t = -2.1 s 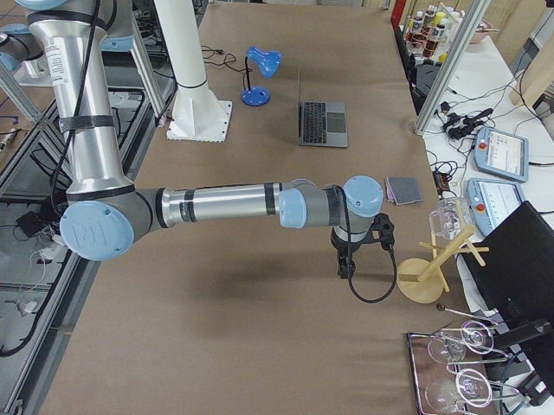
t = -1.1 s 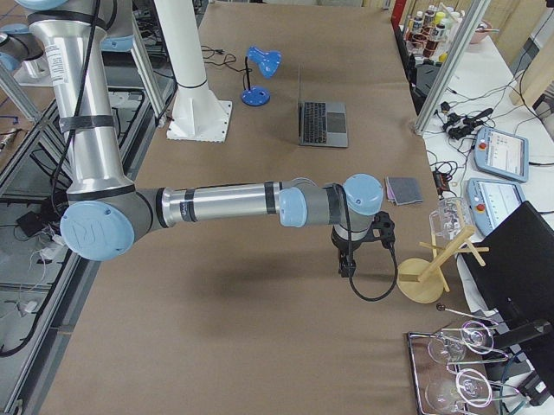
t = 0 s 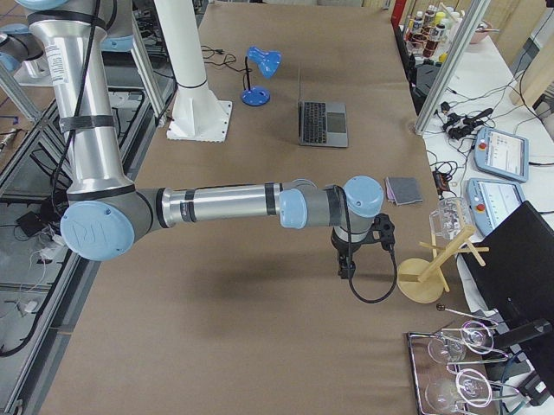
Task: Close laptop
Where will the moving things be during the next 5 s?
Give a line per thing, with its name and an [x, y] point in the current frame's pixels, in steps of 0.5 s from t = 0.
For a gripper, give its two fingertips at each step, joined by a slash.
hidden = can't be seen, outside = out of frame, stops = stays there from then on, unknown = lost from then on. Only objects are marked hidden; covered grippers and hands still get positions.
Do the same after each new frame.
robot's left gripper: outside outside outside outside outside outside/[332, 5] [326, 19]/[331, 25] [317, 32]/[322, 37] [305, 47]/[308, 50] [297, 57]/[297, 57] [290, 63]/[290, 63]
robot's right gripper: [336, 243]/[341, 273] [336, 244]/[341, 273] [336, 244]/[341, 273] [337, 239]/[342, 269] [346, 222]/[352, 250] [357, 185]/[363, 210] [347, 163]/[352, 186] [331, 132]/[331, 152] [306, 109]/[305, 119] [287, 103]/[287, 103] [279, 102]/[279, 102]

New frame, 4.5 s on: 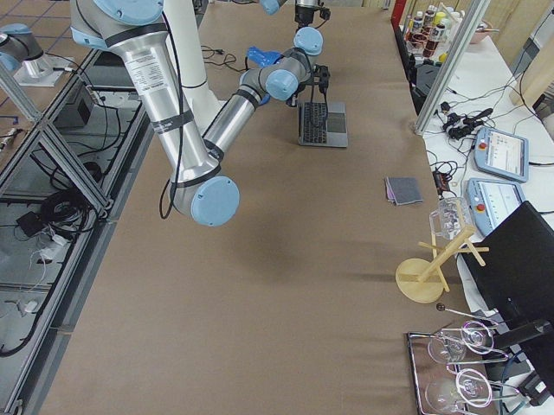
robot's left gripper: [298, 57]/[298, 57] [290, 63]/[290, 63] [285, 67]/[285, 67] [287, 71]/[287, 71] [288, 74]/[288, 74] [291, 78]/[291, 78] [301, 81]/[301, 81] [313, 85]/[313, 85] [322, 89]/[322, 89] [329, 97]/[329, 97] [332, 102]/[332, 102]
robot's right gripper: [288, 103]/[288, 103] [279, 102]/[279, 102] [277, 104]/[277, 104] [283, 107]/[283, 107] [288, 107]/[288, 107] [294, 107]/[294, 107] [304, 106]/[304, 106] [313, 113]/[313, 113] [322, 112]/[322, 112] [334, 121]/[334, 121] [338, 129]/[338, 129]

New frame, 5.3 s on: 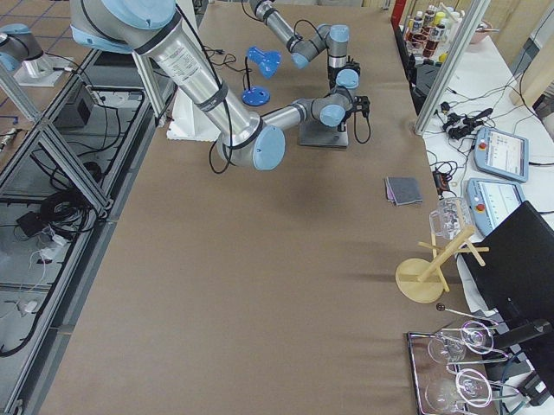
robot's left gripper: [332, 105]/[332, 105] [332, 106]/[332, 106] [331, 107]/[331, 107] [335, 99]/[336, 99] [338, 85]/[341, 87] [349, 36]/[355, 39] [334, 6]/[337, 11] outside outside stops
robot's right gripper: [338, 129]/[338, 129] [341, 125]/[341, 125] [343, 124]/[343, 124] [352, 121]/[352, 121] [360, 134]/[360, 146] [369, 165]/[373, 187] [352, 212]/[361, 236] [336, 240]/[341, 267] [331, 241]/[336, 268] stops

